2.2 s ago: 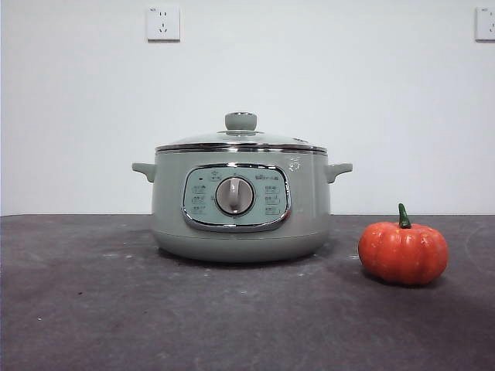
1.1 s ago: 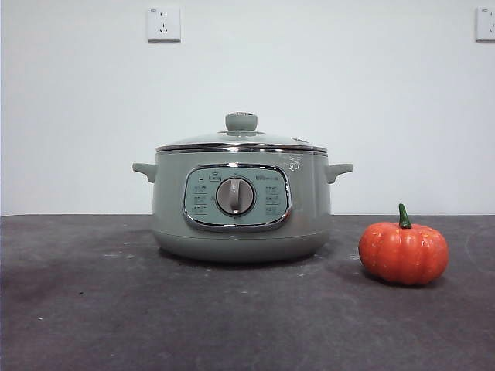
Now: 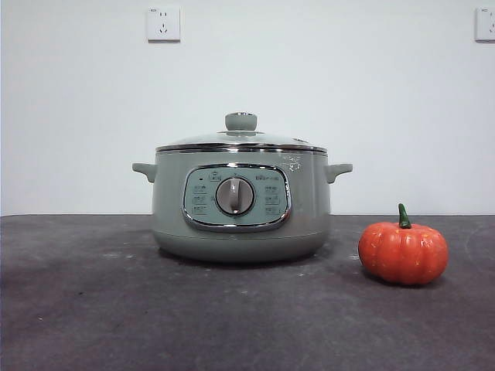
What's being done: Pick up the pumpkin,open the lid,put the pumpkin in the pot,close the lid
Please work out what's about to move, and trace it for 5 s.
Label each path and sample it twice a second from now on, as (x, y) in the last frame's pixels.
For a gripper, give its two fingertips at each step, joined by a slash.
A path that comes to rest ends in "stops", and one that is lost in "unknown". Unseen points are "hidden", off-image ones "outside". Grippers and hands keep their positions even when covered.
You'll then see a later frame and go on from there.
orange toy pumpkin: (403, 250) (403, 250) (403, 250) (402, 251) (409, 172) (441, 47) (467, 4) (473, 0) (473, 0) (463, 8) (374, 53)
glass pot lid with knob: (241, 137) (241, 137) (241, 137) (241, 137) (241, 137) (241, 137) (241, 137) (241, 137) (241, 137) (228, 109) (154, 34)
left gripper: outside outside outside outside outside (152, 18)/(189, 0) (178, 61)/(217, 46) (220, 131)/(262, 122) (225, 130)/(257, 126) (212, 95)/(243, 91) outside
right gripper: outside (413, 103)/(481, 110) (375, 217)/(449, 221) (366, 253)/(439, 247) (377, 174)/(449, 171) outside outside outside outside outside (321, 60)/(386, 71)

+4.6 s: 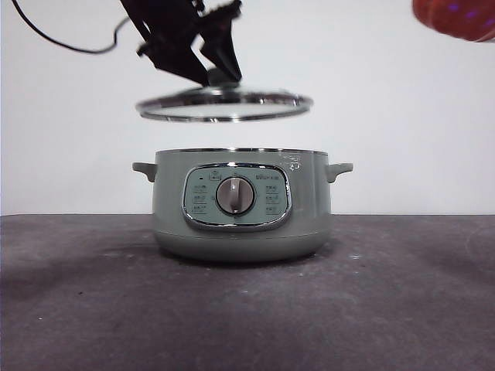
orange toy pumpkin: (459, 11) (349, 66) (251, 134) hidden hidden hidden hidden hidden hidden hidden hidden
glass pot lid with knob: (224, 100) (136, 17) (120, 0) hidden (128, 0) (169, 54) (217, 103) (245, 130) (240, 135) stops
left gripper: (208, 85)/(239, 80) outside outside outside outside (173, 57)/(207, 57) (203, 86)/(234, 84) (230, 118)/(259, 116) (226, 127)/(255, 126) (225, 128)/(257, 125) (220, 121)/(260, 114)
right gripper: outside (319, 61)/(384, 73) (226, 138)/(277, 143) (218, 180)/(267, 185) (248, 105)/(304, 114) outside outside outside outside outside outside

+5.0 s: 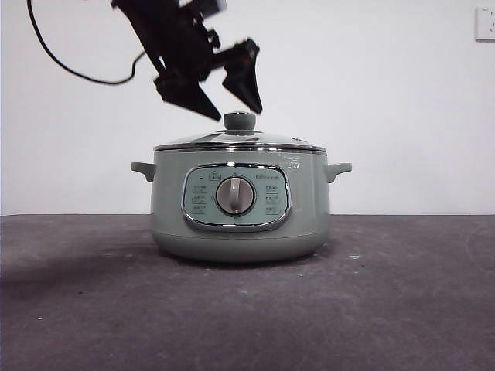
left gripper: (220, 120)/(260, 113) (179, 31)/(217, 21) outside outside outside outside outside outside outside outside outside

